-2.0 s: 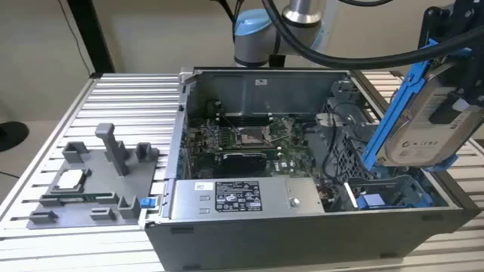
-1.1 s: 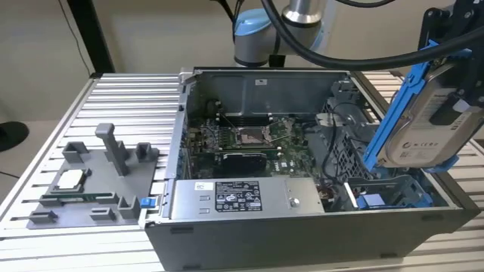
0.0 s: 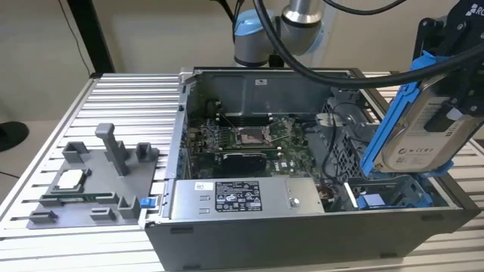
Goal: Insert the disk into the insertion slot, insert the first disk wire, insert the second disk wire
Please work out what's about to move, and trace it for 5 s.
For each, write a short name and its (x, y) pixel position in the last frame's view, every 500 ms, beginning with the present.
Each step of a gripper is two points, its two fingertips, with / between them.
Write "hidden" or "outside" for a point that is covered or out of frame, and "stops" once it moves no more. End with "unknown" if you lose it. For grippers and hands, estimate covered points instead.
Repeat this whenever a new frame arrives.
hard disk in blue caddy: (434, 120) (432, 124) (430, 127) (429, 129) (427, 131) (427, 131) (426, 132) (426, 133) (425, 134) (424, 135) (422, 137)
gripper: (424, 124)/(424, 124) (422, 127)/(422, 127) (420, 130)/(420, 130) (418, 132)/(418, 132) (417, 134)/(417, 134) (416, 136)/(416, 136) (415, 137)/(415, 137) (415, 137)/(415, 137) (415, 137)/(415, 137) (413, 136)/(413, 136) (411, 139)/(411, 139)

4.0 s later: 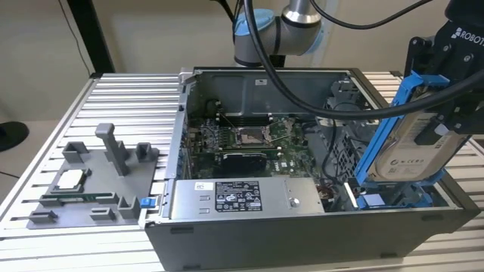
hard disk in blue caddy: (425, 134) (424, 135) (422, 137) (421, 139) (420, 141) (420, 141) (420, 141) (418, 141) (417, 142) (415, 145) (413, 148)
gripper: (415, 137)/(415, 137) (413, 136)/(413, 136) (411, 139)/(411, 139) (411, 142)/(411, 142) (412, 143)/(412, 143) (412, 143)/(412, 143) (411, 144)/(411, 144) (410, 143)/(410, 143) (409, 143)/(409, 143) (410, 146)/(410, 146) (407, 151)/(407, 151)

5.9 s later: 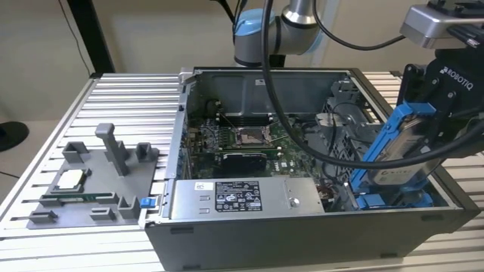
hard disk in blue caddy: (411, 150) (410, 151) (408, 153) (408, 154) (407, 156) (405, 159) (401, 163) (397, 169) (393, 177) (388, 184) (383, 191)
gripper: (404, 152)/(404, 152) (403, 153)/(403, 153) (402, 155)/(402, 155) (402, 155)/(402, 155) (401, 156)/(401, 156) (399, 160)/(399, 160) (396, 164)/(396, 164) (393, 167)/(393, 167) (393, 168)/(393, 168) (393, 168)/(393, 168) (383, 141)/(415, 187)

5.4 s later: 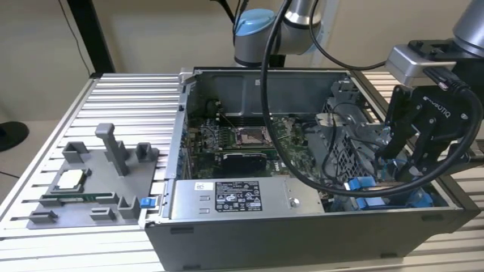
gripper: (383, 141)/(415, 187) (383, 141)/(415, 187) (383, 140)/(416, 186) (384, 139)/(416, 186) (384, 139)/(417, 185) (384, 138)/(417, 185) (384, 138)/(417, 184) (384, 138)/(417, 184) (386, 135)/(420, 181) (388, 131)/(423, 178) (388, 131)/(423, 177)

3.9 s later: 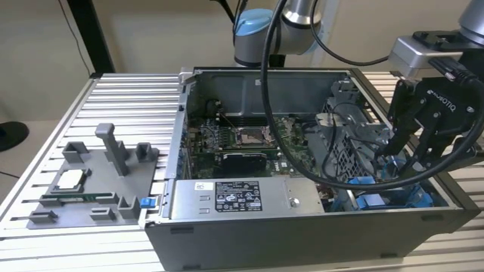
gripper: (386, 136)/(419, 182) (388, 131)/(423, 178) (388, 131)/(423, 177) (386, 126)/(418, 173) (384, 124)/(413, 171) (381, 122)/(409, 170) (380, 122)/(406, 170) (378, 122)/(403, 169) (378, 120)/(401, 169) stops

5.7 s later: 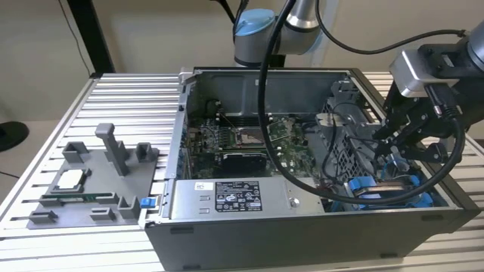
gripper: (376, 116)/(395, 166) (377, 116)/(395, 166) (378, 116)/(397, 166) (380, 117)/(398, 168) (381, 119)/(400, 170) (383, 148)/(383, 148) (383, 148)/(383, 148) (383, 148)/(383, 148) (383, 148)/(383, 148) (383, 149)/(383, 149) (386, 153)/(386, 153)

